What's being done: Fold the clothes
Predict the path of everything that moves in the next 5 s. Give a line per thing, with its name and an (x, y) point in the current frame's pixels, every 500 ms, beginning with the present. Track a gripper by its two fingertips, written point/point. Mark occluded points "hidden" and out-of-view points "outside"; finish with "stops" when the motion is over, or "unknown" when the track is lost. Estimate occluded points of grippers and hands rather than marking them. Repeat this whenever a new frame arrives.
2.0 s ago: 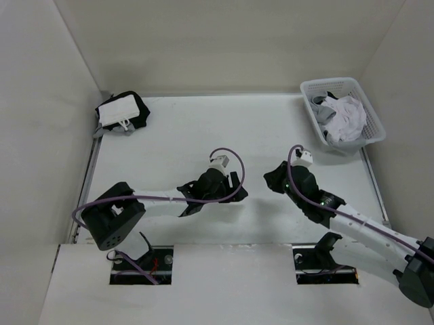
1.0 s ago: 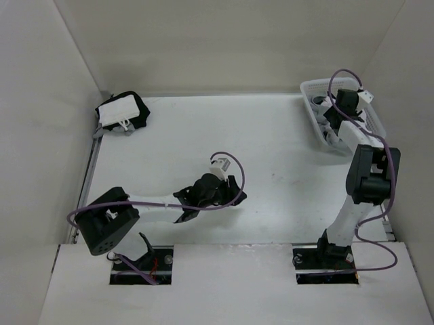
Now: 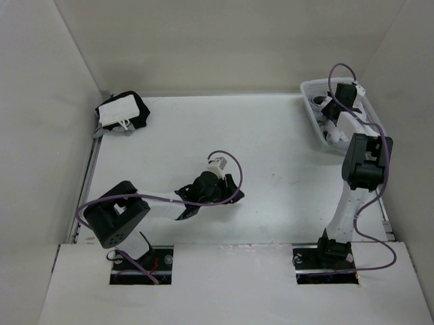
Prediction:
gray tank top: (334, 125) (335, 102) (307, 118) (262, 194) (199, 183) (187, 153) (186, 142) (193, 146) (206, 155) (212, 159) (212, 159)
white garment: (344, 120) (344, 120) (351, 137) hidden (351, 137) stops
robot's left gripper: (236, 194)/(244, 194) (229, 186)/(236, 186) (193, 160)/(200, 157) (171, 158)/(177, 153) (164, 162)/(170, 156) (164, 167)/(172, 162) (157, 166)/(164, 160) (154, 171)/(160, 164) (163, 189)/(170, 183) (154, 205)/(160, 199) (163, 208)/(166, 204)
robot's right gripper: (327, 112)/(329, 113) (338, 86)/(338, 86) (335, 69)/(335, 69) (276, 84)/(276, 84) (209, 94)/(210, 94) (233, 102)/(233, 102) (206, 180)/(214, 178) (210, 182)/(210, 182) (248, 188)/(248, 188) (258, 187)/(258, 187) (256, 185)/(256, 185)

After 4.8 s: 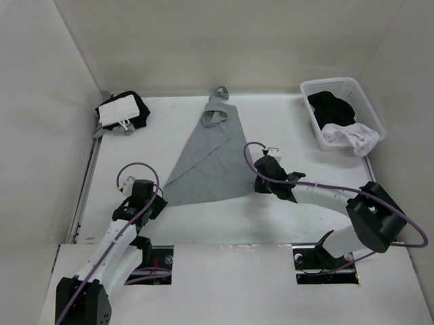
gray tank top: (212, 159) (212, 159) (218, 152) (217, 161) (215, 148) (214, 135) (212, 121) (211, 137) (211, 155) (210, 167) (209, 157)
robot's left gripper: (161, 208)/(165, 203) (163, 205)/(164, 203) (156, 169)/(157, 167) (91, 113)/(92, 112) (140, 98)/(142, 97) (127, 34)/(129, 33) (142, 83)/(143, 82) (143, 176)/(145, 175) (134, 192)/(135, 191) (159, 144)/(161, 143) (168, 107)/(169, 106)
robot's right gripper: (256, 185)/(256, 185) (256, 185)/(256, 185) (259, 172)/(259, 172) (318, 116)/(318, 116) (269, 91)/(269, 91) (274, 27)/(274, 27) (271, 102)/(271, 102) (258, 209)/(258, 209) (259, 236)/(259, 236) (267, 166)/(267, 166) (259, 130)/(259, 130)

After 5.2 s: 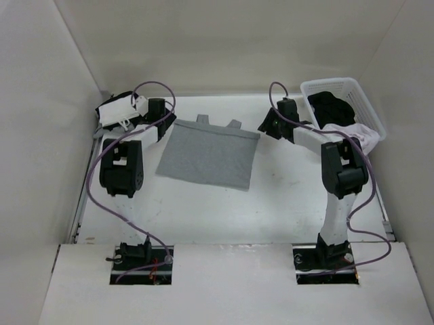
gray tank top: (209, 153) (209, 153) (209, 153) (209, 153) (203, 174) (194, 201) (198, 199) (208, 183) (216, 170) (214, 176) (218, 179)
robot's left gripper: (163, 126)/(171, 117) (149, 178)/(156, 168) (152, 176)/(157, 168) (157, 173)/(158, 172) (145, 143)/(146, 141) (128, 149)/(129, 147) (161, 148)/(163, 147) (170, 127)/(171, 126) (161, 158)/(162, 156) (157, 173)/(159, 171) (164, 171)/(168, 165)
robot's right gripper: (259, 129)/(265, 132) (249, 179)/(252, 180) (245, 186)/(252, 188) (246, 187)/(247, 187) (258, 167)/(258, 167) (270, 189)/(270, 189) (270, 162)/(270, 162) (263, 136)/(263, 136) (265, 169)/(265, 169) (264, 195)/(264, 195) (265, 193)/(266, 193)

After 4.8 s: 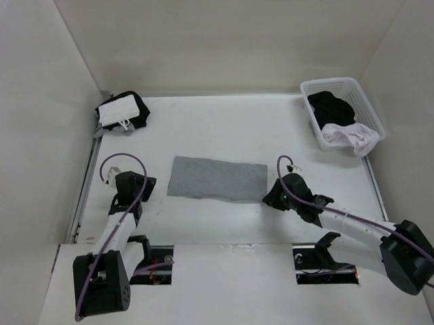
gray tank top: (218, 179) (218, 179) (218, 179) (219, 180) (231, 183) (218, 183) (211, 180) (211, 180) (211, 180) (219, 155) (167, 98)
robot's left gripper: (150, 185)/(154, 178) (198, 172)/(204, 168) (210, 178)/(215, 175) (193, 161)/(198, 157) (186, 164)/(191, 160) (167, 161)/(171, 156) (176, 163)/(181, 159) (185, 196)/(194, 186) (200, 192)/(205, 183) (205, 133)/(206, 131) (137, 83)/(138, 80)
robot's right gripper: (263, 199)/(266, 200) (258, 190)/(258, 190) (264, 188)/(272, 192) (259, 187)/(259, 187) (261, 177)/(261, 177) (203, 167)/(203, 167) (209, 165)/(209, 165) (245, 187)/(251, 187) (248, 181)/(256, 182) (249, 179)/(256, 180) (253, 175)/(261, 177)

